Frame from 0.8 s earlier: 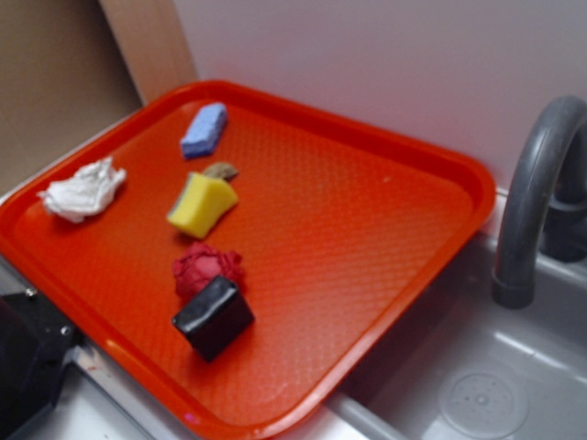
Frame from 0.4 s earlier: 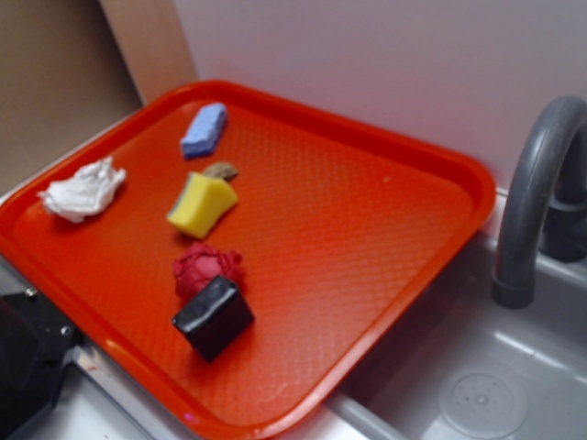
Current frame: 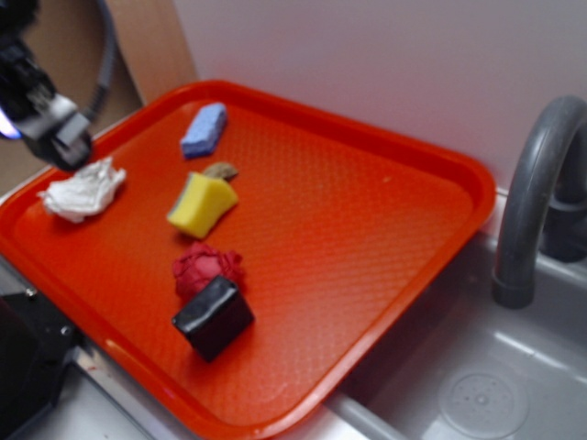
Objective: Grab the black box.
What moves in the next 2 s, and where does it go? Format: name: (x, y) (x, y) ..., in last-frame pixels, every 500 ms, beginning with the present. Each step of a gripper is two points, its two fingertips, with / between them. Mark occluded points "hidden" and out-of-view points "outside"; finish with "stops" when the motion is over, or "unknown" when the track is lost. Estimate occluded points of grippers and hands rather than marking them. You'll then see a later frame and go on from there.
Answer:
black box: (213, 318) (215, 317) (217, 316) (204, 286) (157, 198)
robot gripper: (78, 161)/(0, 96) (134, 224)/(71, 169) (191, 286)/(142, 242) (220, 307)/(183, 272) (174, 220)/(136, 184)

